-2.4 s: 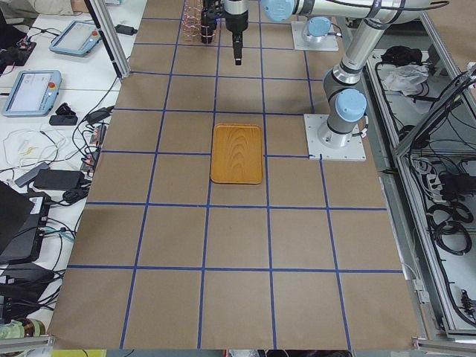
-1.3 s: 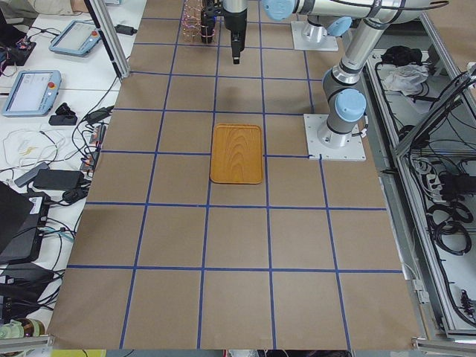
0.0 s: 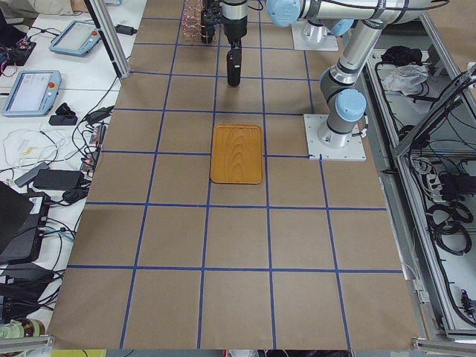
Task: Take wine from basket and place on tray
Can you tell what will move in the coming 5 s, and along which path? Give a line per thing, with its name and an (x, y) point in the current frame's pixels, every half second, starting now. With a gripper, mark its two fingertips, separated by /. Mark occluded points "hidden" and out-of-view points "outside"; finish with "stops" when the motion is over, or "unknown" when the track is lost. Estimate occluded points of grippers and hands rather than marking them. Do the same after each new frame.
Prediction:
robot gripper: (236, 70)/(236, 63) (235, 69)/(235, 62) (234, 68)/(234, 61) (233, 60)/(233, 54) (232, 47)/(233, 41) (230, 39)/(233, 34) (228, 48)/(234, 43) (228, 50)/(234, 47) (230, 48)/(234, 46) (230, 46)/(233, 44) (228, 43)/(231, 41)

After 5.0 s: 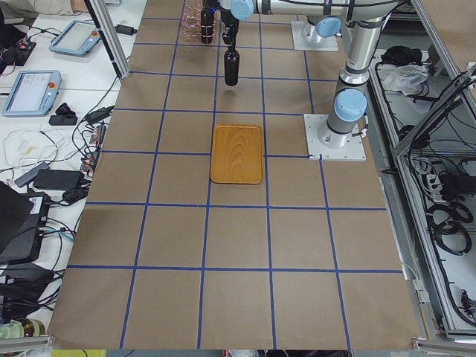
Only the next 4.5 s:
dark wine bottle: (231, 64) (220, 81) (225, 110) (230, 129) (233, 134) (235, 136) stops
robot gripper: (228, 43)/(231, 41) (216, 56)/(221, 56) (219, 88)/(224, 87) (222, 110)/(228, 109) (224, 119)/(230, 117) (224, 122)/(231, 119) (223, 122)/(230, 115) (225, 99)/(227, 93) (228, 76)/(227, 70) (230, 60)/(230, 54)

